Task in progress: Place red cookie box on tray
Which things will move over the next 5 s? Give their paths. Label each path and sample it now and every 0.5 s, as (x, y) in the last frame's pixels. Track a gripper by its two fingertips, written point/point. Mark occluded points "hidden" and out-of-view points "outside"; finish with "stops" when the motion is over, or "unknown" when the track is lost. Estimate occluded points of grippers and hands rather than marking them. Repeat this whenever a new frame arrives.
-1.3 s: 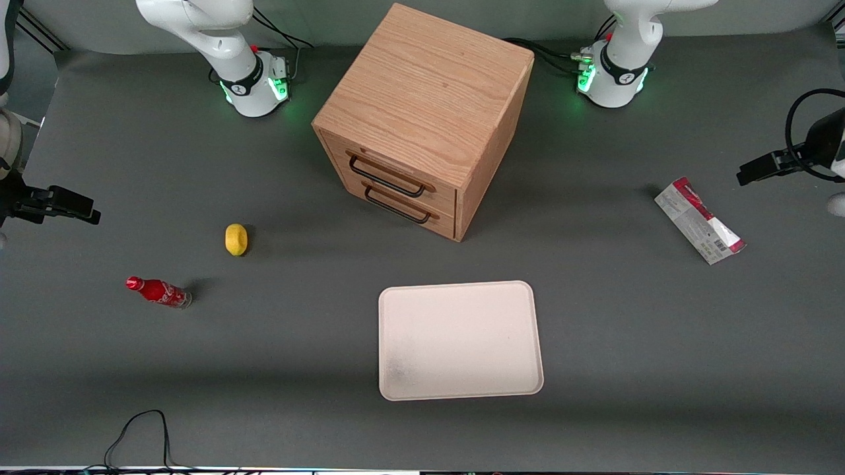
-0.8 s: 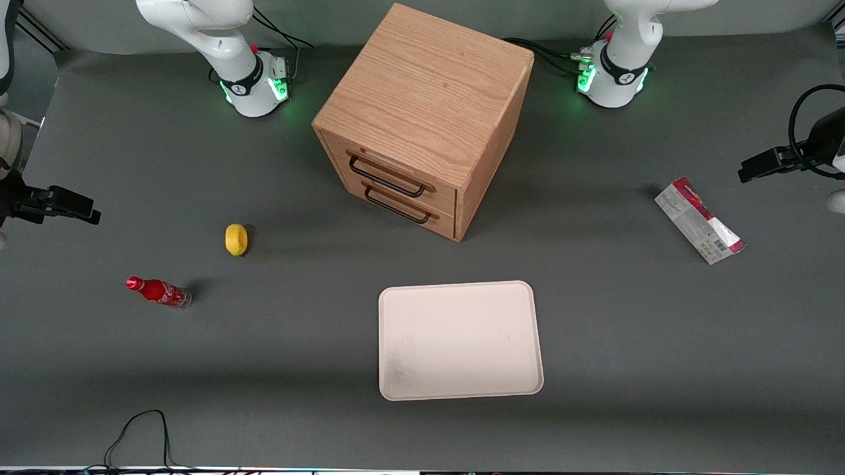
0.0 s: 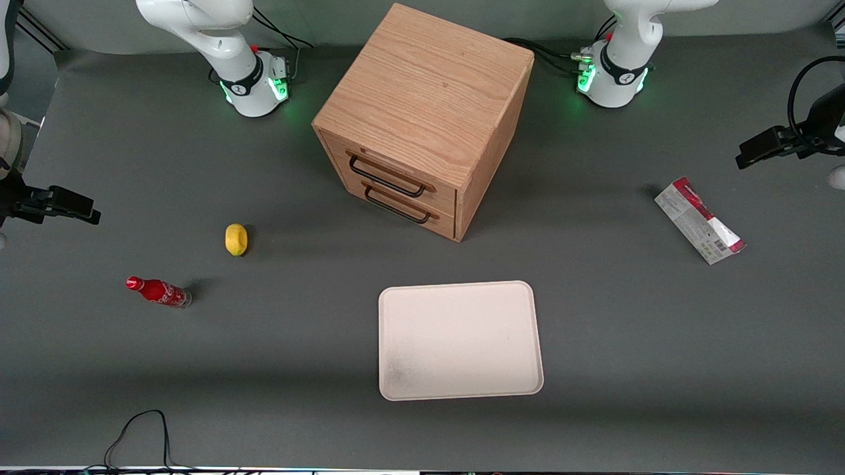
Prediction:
red and white cookie box: (700, 220) (700, 220) (700, 220) (700, 220) (700, 220) (700, 220) (700, 220) (700, 220) (700, 219) (701, 218) (775, 177)
gripper: (737, 165)/(793, 155) (735, 165)/(789, 155) (775, 154)/(824, 134) (808, 145)/outside (747, 206)/(779, 183) (711, 230)/(738, 209) (696, 236)/(721, 217) (694, 236)/(718, 218) (692, 229)/(697, 225) (700, 222)/(703, 220) (768, 186)/(773, 183)

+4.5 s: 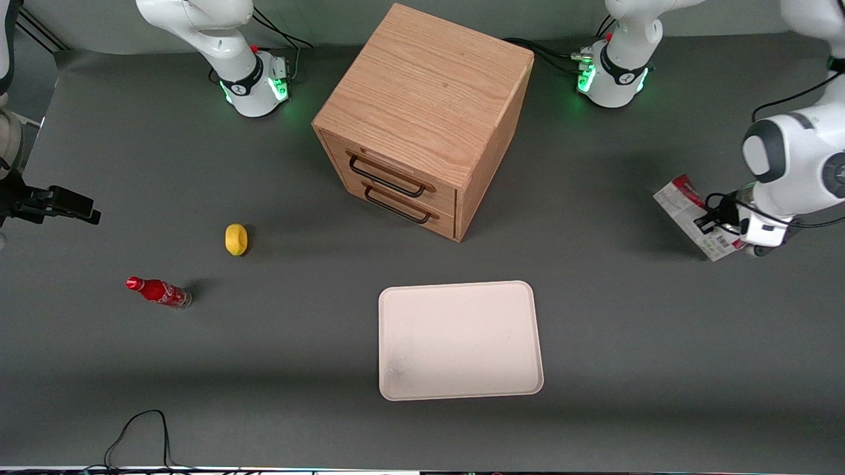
red and white cookie box: (701, 218) (775, 177) (794, 157) (701, 213) (609, 269) (516, 325) stops
gripper: (700, 222)/(703, 220) (768, 186)/(773, 183) (779, 170)/(785, 168) (617, 234)/(622, 232) (524, 298)/(529, 298) (519, 329)/(523, 329) (521, 332)/(525, 331) (515, 334)/(532, 331) (534, 319)/(575, 311) (646, 239)/(696, 233) (737, 186)/(791, 174)

